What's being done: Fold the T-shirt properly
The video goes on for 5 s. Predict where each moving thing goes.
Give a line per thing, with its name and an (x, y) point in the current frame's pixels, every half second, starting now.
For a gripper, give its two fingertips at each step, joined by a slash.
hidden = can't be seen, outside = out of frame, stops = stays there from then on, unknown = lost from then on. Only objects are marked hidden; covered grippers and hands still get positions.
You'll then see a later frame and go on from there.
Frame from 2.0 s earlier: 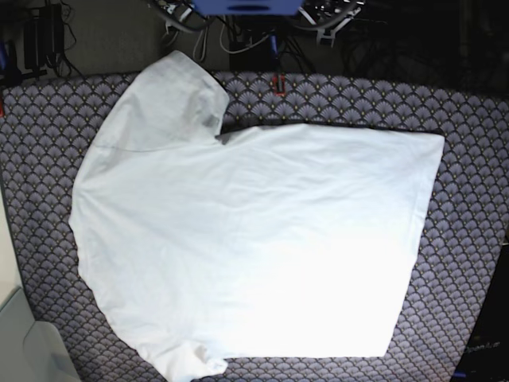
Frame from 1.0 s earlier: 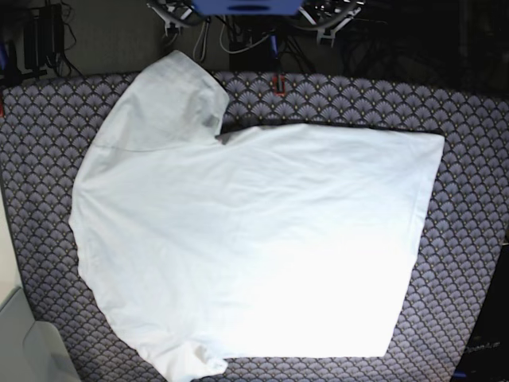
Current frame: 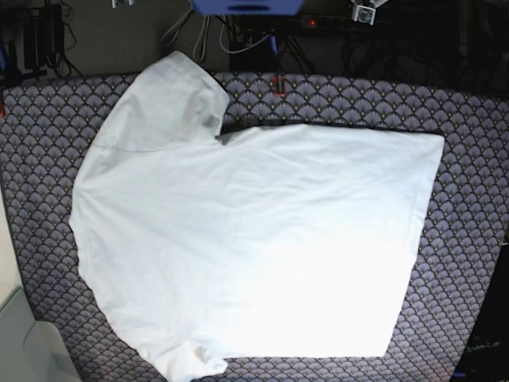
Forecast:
robot's left gripper: (354, 12)/(353, 12) (363, 66)/(343, 62) (381, 80)/(355, 76) (425, 96)/(399, 95) (429, 125)/(403, 126) (450, 133)/(427, 138) (446, 141)/(424, 147) (456, 135)/(436, 143) (452, 142)/(432, 150) (442, 146)/(433, 150) (438, 143)/(436, 144)
robot's right gripper: outside (114, 90)/(94, 92) (132, 98)/(108, 101) (150, 79)/(127, 83) (157, 79)/(144, 81) (151, 86)/(149, 87) stops

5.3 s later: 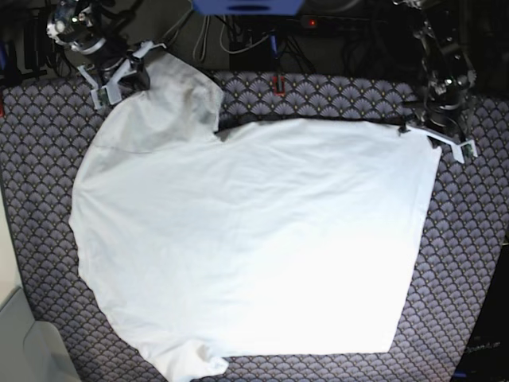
white T-shirt: (243, 226) (243, 230) (243, 236) (244, 256) (244, 262) (243, 264) stops
robot's left gripper: (440, 143)/(438, 144) (450, 156)/(447, 157) (450, 177)/(448, 178) (443, 203)/(441, 204) (437, 226)/(435, 227) (437, 221)/(435, 222) (446, 226)/(430, 232) (450, 216)/(425, 225) (442, 206)/(417, 216) (409, 202)/(384, 209) (413, 218)/(388, 225)
robot's right gripper: (145, 84)/(143, 85) (133, 107)/(131, 108) (114, 160)/(112, 161) (98, 204)/(96, 205) (107, 216)/(104, 217) (103, 217)/(101, 217) (101, 224)/(98, 226) (98, 230)/(79, 238) (105, 198)/(81, 208) (107, 185)/(83, 196) (108, 184)/(84, 195)

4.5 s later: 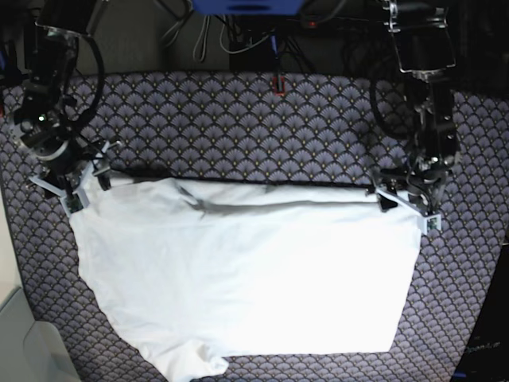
white T-shirt: (242, 267) (242, 267) (242, 267) (242, 267) (242, 267) (242, 267) (242, 267) (242, 267) (243, 267) (250, 267) (253, 272)
robot's left gripper: (409, 202)/(384, 209) (413, 218)/(388, 225) (423, 214)/(399, 222) (441, 206)/(418, 215) (439, 202)/(415, 211) (431, 199)/(412, 207) (421, 202)/(418, 204) (422, 202)/(419, 203) (422, 202)/(419, 203) (429, 203)/(426, 204) (443, 220)/(439, 221)
robot's right gripper: (107, 185)/(83, 196) (108, 184)/(84, 195) (107, 182)/(83, 193) (109, 175)/(85, 186) (109, 169)/(85, 180) (109, 170)/(85, 181) (110, 169)/(87, 180) (116, 165)/(94, 173) (102, 174)/(100, 174) (83, 201)/(81, 202) (72, 218)/(70, 219)

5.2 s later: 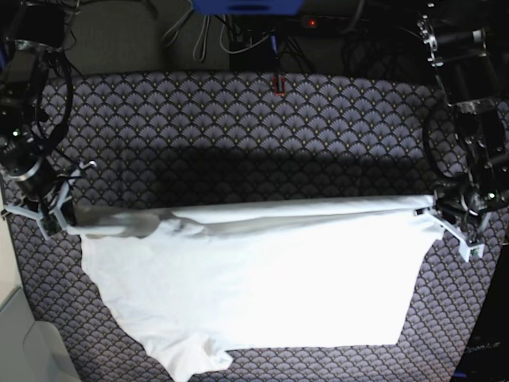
white T-shirt: (254, 275) (254, 263) (255, 252) (255, 252) (255, 252) (255, 252) (256, 255) stops
robot's left gripper: (443, 214)/(440, 215) (438, 201)/(435, 202) (429, 180)/(408, 183) (432, 171)/(404, 175) (431, 171)/(404, 176) (420, 175)/(409, 177) (414, 176)/(412, 177) (434, 185)/(432, 185) (433, 194)/(431, 195) (444, 166)/(420, 172) (431, 163)/(408, 167)
robot's right gripper: (72, 221)/(70, 222) (81, 196)/(79, 197) (91, 184)/(89, 185) (91, 184)/(89, 185) (91, 185)/(89, 185) (90, 185)/(89, 185) (89, 188)/(87, 189) (77, 204)/(76, 205) (71, 212)/(69, 213) (74, 211)/(72, 212) (75, 211)/(73, 212)

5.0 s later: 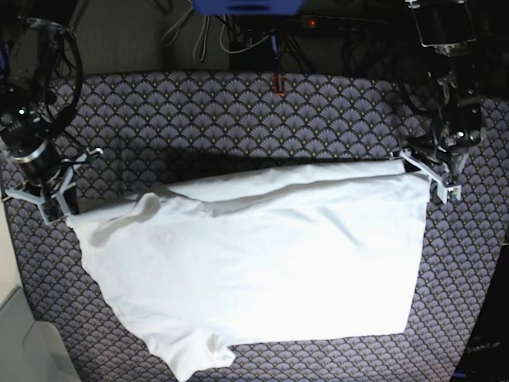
white T-shirt: (259, 258) (259, 258) (259, 258) (259, 258) (259, 257) (258, 257) (258, 257) (256, 261) (254, 268) (251, 273) (248, 260)
robot's left gripper: (431, 163)/(408, 167) (430, 173)/(407, 179) (430, 173)/(407, 179) (430, 171)/(407, 176) (429, 168)/(406, 174) (418, 176)/(415, 177) (408, 185)/(406, 186) (419, 208)/(417, 210) (412, 221)/(410, 223) (419, 214)/(417, 216) (419, 201)/(417, 203)
robot's right gripper: (75, 211)/(73, 212) (75, 211)/(73, 212) (75, 211)/(73, 212) (75, 211)/(73, 212) (76, 209)/(74, 210) (83, 206)/(82, 207) (83, 206)/(81, 207) (77, 220)/(75, 221) (73, 234)/(71, 235) (61, 230)/(59, 230) (69, 194)/(68, 195)

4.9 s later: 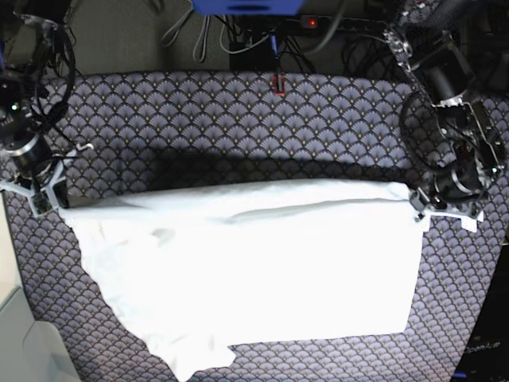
white T-shirt: (248, 263) (247, 249) (246, 229) (246, 215) (246, 211) stops
robot's left gripper: (418, 205)/(417, 207) (431, 183)/(429, 185) (431, 156)/(429, 158) (433, 134)/(431, 136) (429, 134)/(414, 146) (449, 134)/(415, 156) (441, 142)/(407, 165) (431, 145)/(398, 167) (445, 180)/(409, 200) (416, 144)/(368, 131) (383, 144)/(343, 115)
robot's right gripper: (66, 204)/(64, 205) (78, 170)/(76, 171) (64, 142)/(62, 143) (68, 122)/(66, 123) (70, 122)/(68, 123) stops

